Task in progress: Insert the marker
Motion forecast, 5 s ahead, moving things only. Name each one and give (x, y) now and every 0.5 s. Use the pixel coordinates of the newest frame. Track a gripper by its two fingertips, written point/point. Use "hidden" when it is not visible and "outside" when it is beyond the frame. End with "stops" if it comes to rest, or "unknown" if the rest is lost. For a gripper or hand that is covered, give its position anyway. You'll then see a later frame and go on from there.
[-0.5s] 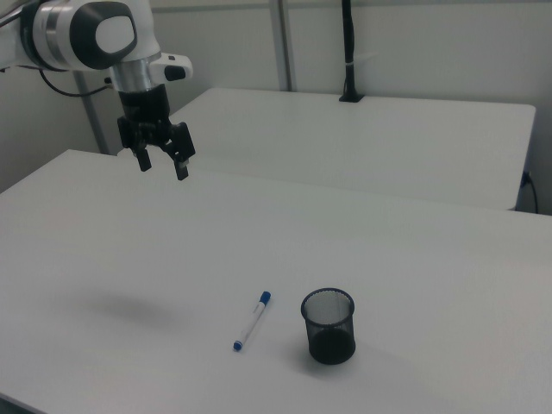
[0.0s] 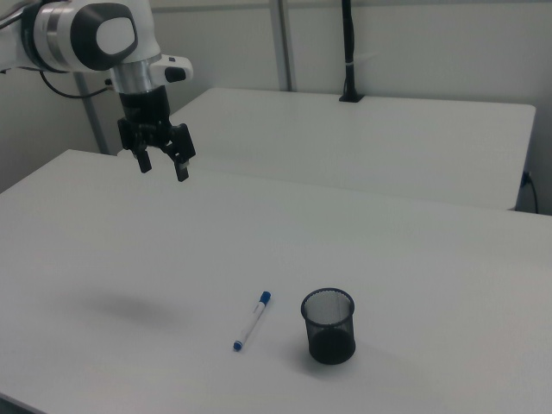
blue and white marker: (252, 321) (252, 321) (252, 321) (252, 321) (252, 321) (252, 321) (252, 313) (254, 299) (270, 289) (299, 285) (329, 282)
gripper: (184, 179)/(151, 172) (186, 179)/(153, 172) (217, 192)/(180, 187) (263, 243)/(228, 238) (277, 289)/(247, 285) (272, 304)/(255, 302) (269, 309)/(258, 307) (270, 296)/(264, 294) (290, 247)/(283, 245) (335, 247)/(328, 244) (360, 252)/(353, 250)

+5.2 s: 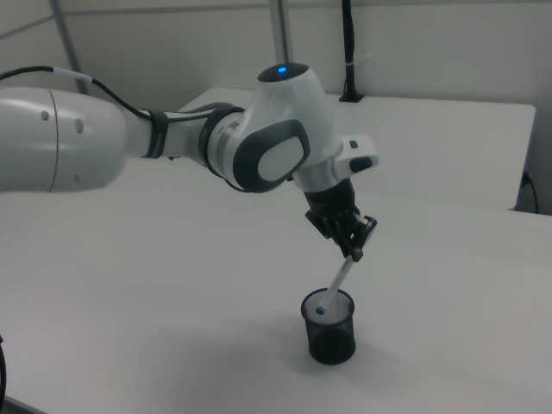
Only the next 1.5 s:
blue and white marker: (338, 280) (334, 299) (329, 317) (329, 317)
gripper: (359, 259)/(352, 256) (359, 270)/(343, 265) (289, 217)/(253, 209) (222, 185)/(188, 178)

